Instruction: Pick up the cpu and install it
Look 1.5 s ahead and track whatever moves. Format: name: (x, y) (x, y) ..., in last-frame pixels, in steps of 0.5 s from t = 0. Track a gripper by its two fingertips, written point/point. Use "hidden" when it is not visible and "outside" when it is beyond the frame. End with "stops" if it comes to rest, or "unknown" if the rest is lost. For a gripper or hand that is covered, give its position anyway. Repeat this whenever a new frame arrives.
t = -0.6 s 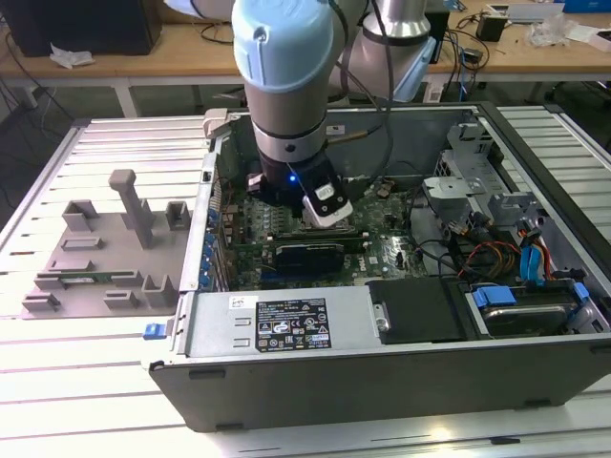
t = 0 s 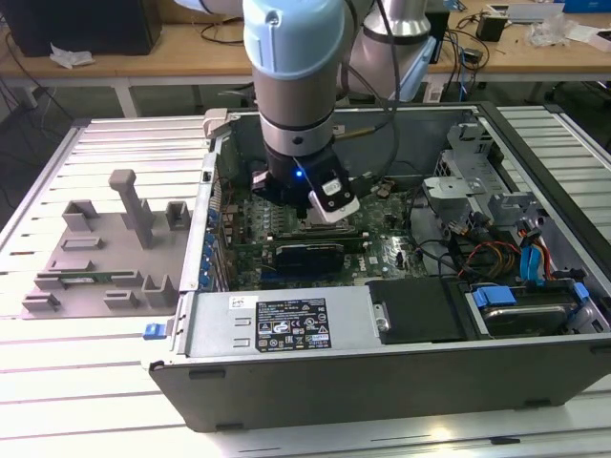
gripper: (305, 214)/(304, 214) (322, 214)/(322, 214) (330, 208)/(330, 208) (329, 204)/(329, 204)

